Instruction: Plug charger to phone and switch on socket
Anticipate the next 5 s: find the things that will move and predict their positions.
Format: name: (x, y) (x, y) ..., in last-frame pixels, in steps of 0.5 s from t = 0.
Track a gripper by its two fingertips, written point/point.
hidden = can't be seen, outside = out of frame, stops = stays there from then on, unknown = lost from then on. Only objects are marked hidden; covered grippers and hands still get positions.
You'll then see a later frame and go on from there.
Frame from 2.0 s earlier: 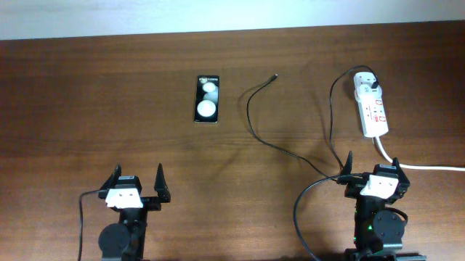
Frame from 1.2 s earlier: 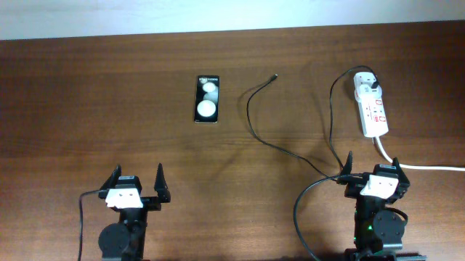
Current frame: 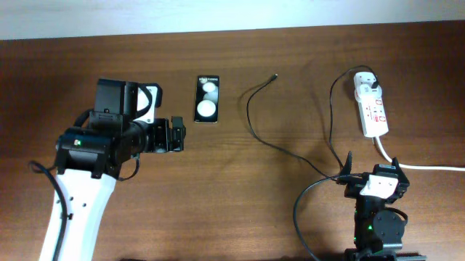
black smartphone: (207, 99) (207, 99) (207, 99) (207, 99) (206, 97) (194, 95) (179, 128) (201, 142) (219, 150) (237, 159) (237, 159)
robot's left gripper: (146, 131)/(184, 131) (178, 71)/(215, 69) (192, 90)/(223, 87) (198, 97)/(224, 98) (198, 94)/(220, 95) (186, 74)/(213, 75) (157, 76)/(193, 79) (192, 143)/(218, 138) (193, 144)/(218, 139) (194, 138)/(214, 144) (222, 145)/(251, 160)

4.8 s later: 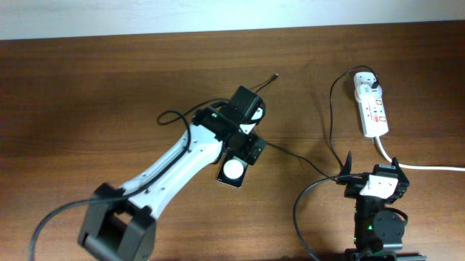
black smartphone: (237, 159) (237, 159) (236, 158) (230, 149) (227, 144) (228, 143) (228, 143) (225, 144) (213, 148) (207, 140) (199, 132)
robot's left gripper: (225, 132)/(255, 150) (226, 158)/(255, 168) (229, 157)/(249, 168) (196, 136)/(205, 166) (175, 119)/(202, 135) (198, 143)/(221, 115) (218, 155)/(233, 128) (222, 155)/(233, 136) (203, 156)/(228, 138) (203, 154)/(222, 142) (185, 132)/(209, 118)

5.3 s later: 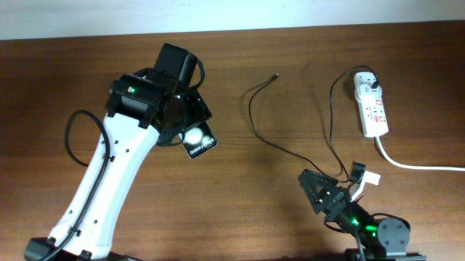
black smartphone: (190, 128) (190, 128) (190, 126) (189, 123) (191, 130) (188, 144) (178, 151) (172, 156) (167, 160) (173, 152) (185, 140)
black charger cable: (309, 134) (309, 134) (309, 134) (309, 134) (309, 134) (309, 134) (309, 134) (309, 134) (309, 134) (323, 143) (341, 157)
robot's left gripper: (176, 130)/(201, 114) (177, 130)/(202, 114) (178, 131)/(203, 115) (150, 136)/(184, 111) (161, 159)/(176, 135) (179, 149)/(180, 130) (169, 139)/(170, 138) (166, 153)/(166, 153) (165, 154)/(165, 153) (166, 157)/(167, 156) (188, 128)/(188, 128)
robot's right gripper: (301, 175)/(305, 172) (215, 151)/(232, 144) (198, 129)/(204, 130) (202, 130)/(202, 130) (210, 131)/(210, 131) (191, 157)/(191, 157) (199, 146)/(213, 164) (284, 73)/(310, 88) (263, 75)/(277, 85) (283, 89)/(283, 89) (333, 168)/(334, 168)

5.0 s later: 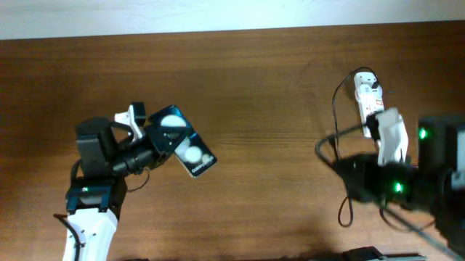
black smartphone: (182, 141) (227, 117) (227, 118) (225, 116) (226, 123) (225, 123) (237, 123) (259, 112) (253, 122) (258, 132) (259, 135)
black charger cable: (342, 156) (327, 170) (318, 165) (316, 164) (312, 167) (311, 167) (317, 166) (334, 162) (332, 164) (334, 167) (334, 167)
robot's left gripper: (185, 132)/(185, 131) (232, 110)/(232, 109) (233, 111)/(233, 111) (231, 110)/(231, 110) (234, 121)/(234, 120) (233, 115)/(233, 115) (240, 126)/(240, 126) (273, 100)/(273, 100) (248, 125)/(249, 125) (255, 127)/(260, 127) (241, 130)/(268, 125)
robot's right gripper: (335, 162)/(335, 162) (275, 192)/(275, 192) (251, 176)/(251, 176) (243, 173)/(244, 173) (236, 172)/(247, 169) (233, 171)/(234, 171) (226, 171)/(249, 162) (322, 204)/(357, 187) stops

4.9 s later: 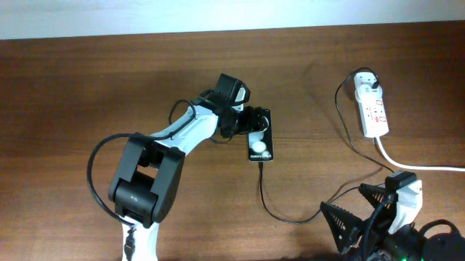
robot's left gripper: (244, 130)/(266, 125) (154, 127)/(191, 121) (96, 172)/(144, 163) (55, 231)/(105, 208) outside/(90, 250) outside (55, 239)/(98, 217) (107, 173)/(139, 161) stops
robot's right gripper: (322, 203)/(359, 186) (322, 204)/(359, 187) (307, 196)/(344, 181) (299, 192)/(335, 177) (272, 182)/(311, 170) (265, 182)/(304, 169) (258, 183)/(296, 170) (258, 183)/(296, 170) (282, 163)/(282, 163) (393, 108)/(393, 109) (387, 97)/(387, 97)

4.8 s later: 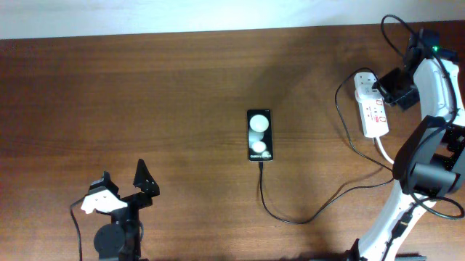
robot's right gripper: (387, 101)/(387, 101) (380, 100)/(380, 100) (377, 102)/(377, 102) (382, 114)/(382, 114) (414, 146)/(424, 152) (407, 158)/(459, 185) (398, 239)/outside (406, 197)/(446, 218) (359, 156)/(402, 159) (324, 157)/(361, 155) (340, 154)/(379, 157)

